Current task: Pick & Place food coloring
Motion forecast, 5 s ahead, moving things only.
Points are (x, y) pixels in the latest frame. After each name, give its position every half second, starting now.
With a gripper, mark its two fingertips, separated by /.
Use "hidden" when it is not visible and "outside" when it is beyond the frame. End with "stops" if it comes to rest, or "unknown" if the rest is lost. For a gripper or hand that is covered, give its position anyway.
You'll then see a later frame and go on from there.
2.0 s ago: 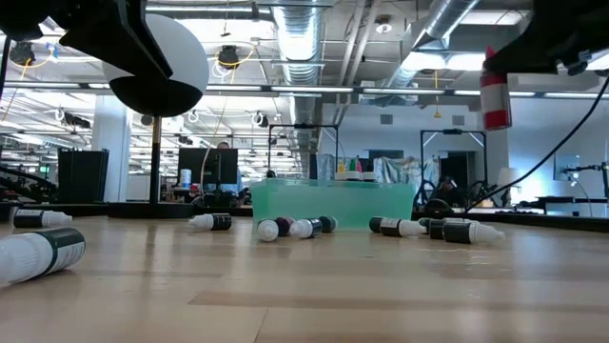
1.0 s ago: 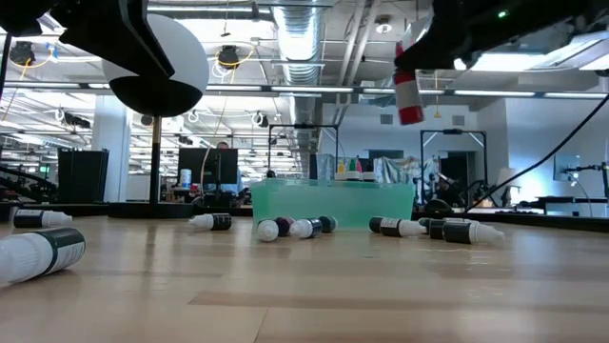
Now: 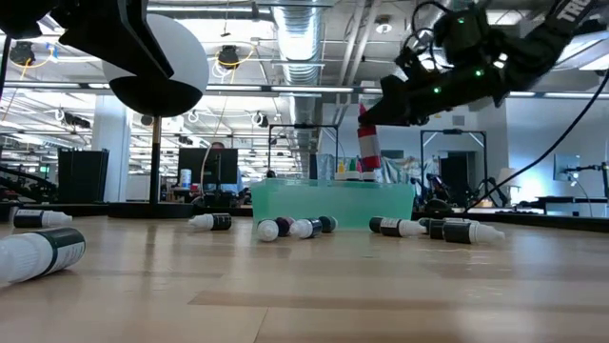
red food coloring bottle: (368, 141) (376, 148) (380, 159) (381, 169) (376, 173) (377, 176) stops
robot's left gripper: (170, 76)/(164, 82) (173, 74)/(167, 80) (174, 73)/(169, 78) (174, 72)/(169, 78) (174, 72)/(169, 78) (175, 72)/(169, 78) (174, 72)/(169, 78) (181, 65)/(176, 72) (124, 158)/(116, 166) (90, 168)/(77, 171) (39, 188)/(24, 189)
robot's right gripper: (359, 120)/(364, 121) (394, 127)/(400, 130) (377, 140)/(383, 143) (376, 158)/(382, 159) (372, 162)/(378, 163) (372, 166)/(381, 167) (369, 156)/(382, 158) (377, 89)/(389, 91) (418, 66)/(412, 77) (471, 63)/(447, 79) (456, 67)/(436, 81)

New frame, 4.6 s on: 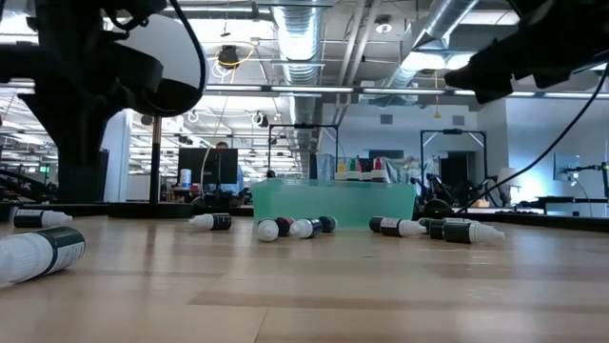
dark bottle with white cap: (41, 218) (41, 218) (41, 218) (41, 218) (40, 219) (40, 219) (71, 203) (149, 163) hidden hidden hidden
robot's left gripper: (86, 164)/(74, 166) (39, 194)/(25, 195) (40, 207)/(28, 209) (48, 213)/(37, 215) (41, 226)/(30, 228) (38, 227)/(32, 228) (49, 223)/(43, 224) (160, 169)/(156, 167) (253, 104)/(254, 102) (300, 135)/(304, 134) (289, 158)/(295, 157)
robot's right gripper: (468, 65)/(446, 80) (456, 66)/(437, 80) (453, 58)/(435, 72) (453, 60)/(435, 73) (453, 61)/(436, 74) (453, 62)/(436, 74) (454, 62)/(436, 74) (449, 64)/(433, 76) (439, 70)/(426, 81) stops

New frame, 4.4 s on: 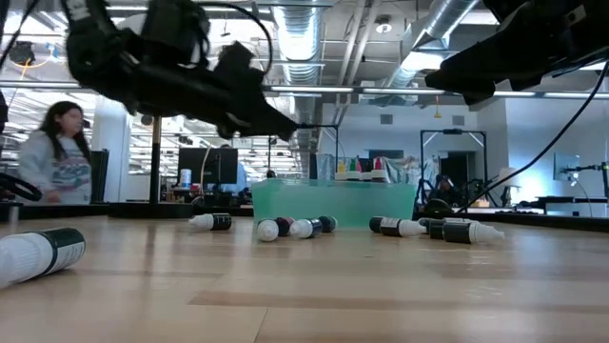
dark bottle with white cap: (462, 227) (462, 227) (462, 227) (462, 227) (462, 227) (462, 227) (462, 227) (461, 226) (417, 164) hidden hidden
robot's left gripper: (293, 129)/(296, 128) (290, 157)/(296, 156) (299, 147)/(304, 145) (267, 119)/(264, 114) (257, 109)/(252, 105) (256, 111)/(251, 107) (256, 111)/(251, 107) (253, 116)/(248, 113) (246, 129)/(240, 126) (240, 139)/(235, 138) (227, 158)/(222, 161)
robot's right gripper: (439, 70)/(426, 81) (439, 70)/(426, 82) (440, 121)/(431, 128) (457, 178)/(452, 178) (469, 215)/(464, 212) (467, 240)/(463, 235) (465, 235)/(463, 233) (461, 233)/(459, 231) (431, 170)/(429, 170) (336, 139)/(337, 138) (298, 160)/(302, 159)

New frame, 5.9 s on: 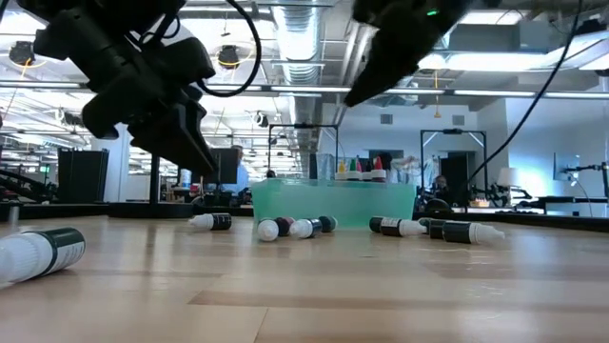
dark bottle with white cap: (211, 222) (211, 222) (210, 222) (206, 222) (206, 222) (206, 222) (206, 222) (227, 202) (262, 170) (290, 144) hidden
robot's left gripper: (217, 172)/(211, 174) (218, 197)/(212, 203) (223, 218)/(218, 225) (215, 223)/(210, 229) (214, 225)/(209, 230) (216, 224)/(210, 229) (213, 226)/(210, 229) (233, 212)/(229, 214) (299, 135)/(301, 138) (294, 147)/(297, 149) (300, 146)/(302, 147)
robot's right gripper: (344, 104)/(345, 106) (421, 90)/(419, 92) (442, 61)/(440, 64) (440, 62)/(438, 65) (440, 62)/(438, 65) (440, 63)/(438, 65) (439, 63)/(437, 66) (436, 66)/(434, 68) (436, 66)/(435, 69) (438, 67)/(436, 70) (447, 93)/(444, 97)

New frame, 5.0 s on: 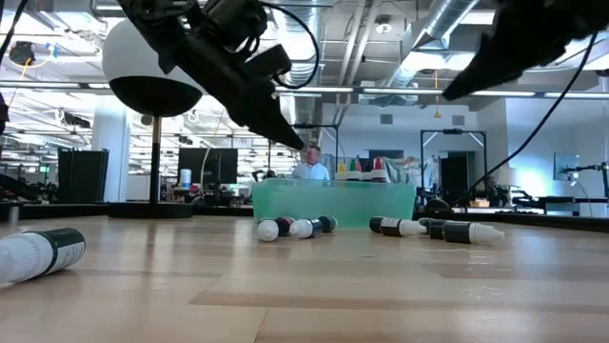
dark bottle with white cap: (472, 232) (472, 232) (472, 232) (473, 233) (475, 233) (445, 197) hidden hidden hidden hidden hidden
robot's left gripper: (300, 146)/(302, 147) (267, 150)/(256, 149) (262, 136)/(249, 137) (262, 136)/(247, 136) (252, 144)/(235, 145) (235, 160)/(218, 163) (205, 165)/(183, 165) (196, 162)/(173, 162) (187, 166)/(162, 166) (110, 137)/(43, 113) (87, 140)/outside
robot's right gripper: (447, 93)/(444, 97) (454, 178)/(448, 178) (468, 218)/(462, 215) (470, 246)/(465, 241) (467, 247)/(463, 243) (436, 204)/(432, 202) (342, 135)/(343, 133) (331, 151)/(333, 149) (328, 163)/(332, 159) (327, 120)/(329, 119) (352, 110)/(351, 108)

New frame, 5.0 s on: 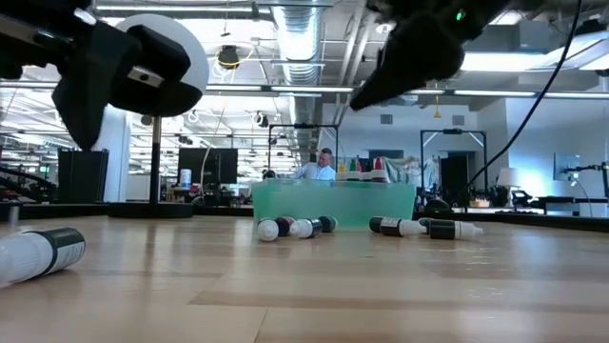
dark green bottle with white cap: (34, 255) (34, 255) (42, 254) (57, 252) (67, 252) (68, 252) (62, 250) (73, 250) (81, 251) stops
robot's left gripper: (87, 140)/outside (86, 167)/outside (84, 232)/outside (106, 243)/(31, 258) (116, 234)/(40, 248) (153, 174)/(99, 167) (156, 166)/(126, 160) (112, 231)/(72, 234) (89, 260)/(34, 279) (96, 258)/(37, 280) (81, 264)/(52, 275)
robot's right gripper: (352, 110)/(351, 108) (361, 83)/(360, 82) (363, 81)/(361, 82) (367, 76)/(365, 77) (371, 79)/(369, 81) (372, 81)/(370, 83) (387, 88)/(382, 89) stops

